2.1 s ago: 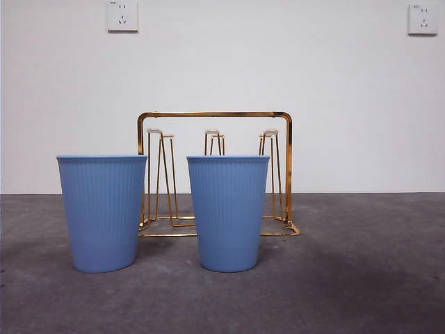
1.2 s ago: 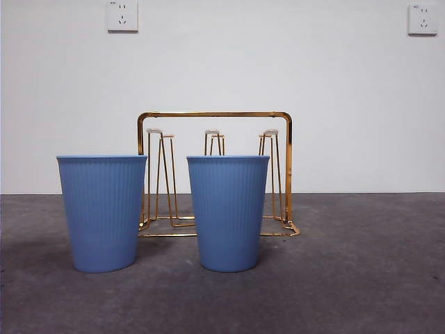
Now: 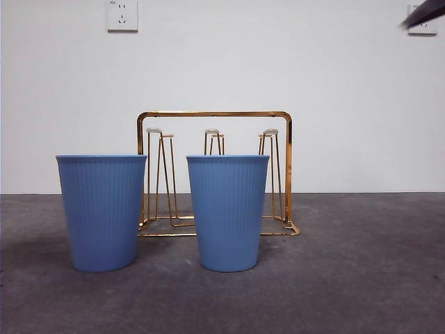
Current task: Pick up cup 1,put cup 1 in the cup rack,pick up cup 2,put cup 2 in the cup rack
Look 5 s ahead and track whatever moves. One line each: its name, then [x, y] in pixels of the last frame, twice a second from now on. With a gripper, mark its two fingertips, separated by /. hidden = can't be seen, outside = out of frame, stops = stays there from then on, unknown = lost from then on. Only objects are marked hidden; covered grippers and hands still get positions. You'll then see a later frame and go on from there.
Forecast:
blue ribbed cup: [228, 211] [228, 211] [230, 210] [250, 131] hidden hidden hidden hidden hidden hidden hidden
right gripper: [386, 0]/[401, 27] [242, 114]/[306, 142] [254, 194]/[275, 206] [278, 124]/[286, 128] outside outside outside outside outside outside outside

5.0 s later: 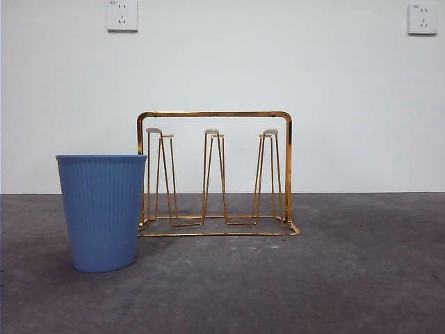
blue ribbed cup: hidden hidden [255, 3] [270, 41] [272, 86] [274, 130] [273, 166] [273, 170] [276, 169] [272, 169] [272, 169]
left gripper: outside outside outside [250, 47]/[298, 34] [254, 90]/[299, 83] [255, 134]/[300, 131] [254, 168]/[298, 167] [252, 173]/[297, 170] [246, 208]/[311, 207] [258, 170]/[321, 153] [284, 44]/[334, 0]

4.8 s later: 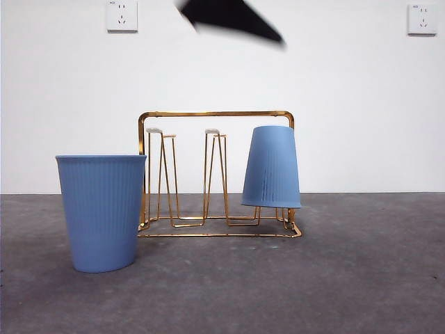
blue ribbed cup: [102, 211] [102, 211] [102, 211] [102, 211] [114, 193] hidden hidden hidden hidden hidden hidden
right gripper: outside [162, 43]/[225, 90] [105, 117]/[180, 151] [116, 174]/[162, 195] [145, 189]/[152, 194] outside outside outside outside outside outside

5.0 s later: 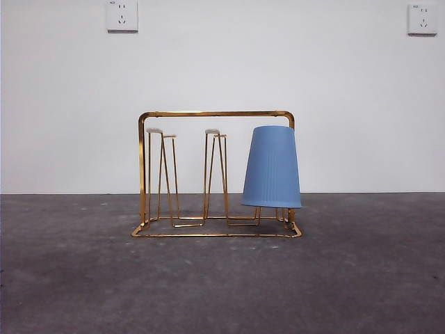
blue ribbed cup: hidden hidden hidden hidden [137, 13] [146, 44] [155, 75] [155, 104] [158, 138] [157, 157] [155, 169]
left gripper: outside outside outside outside [113, 17]/[172, 13] [123, 56]/[180, 56] [134, 92]/[188, 95] [134, 119]/[186, 125] [138, 152]/[189, 159] [137, 170]/[187, 178] [135, 182]/[186, 191]

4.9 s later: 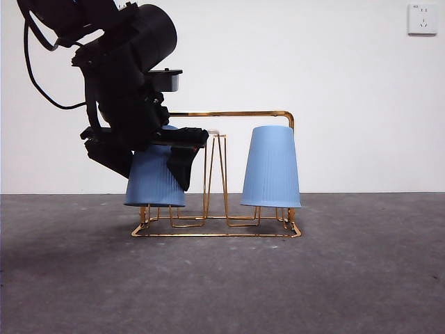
left gripper: [136, 182]/[186, 191] [132, 183]/[184, 192] [111, 201]/[168, 209] [92, 198]/[154, 201] [78, 109]/[144, 82] outside outside outside outside outside outside

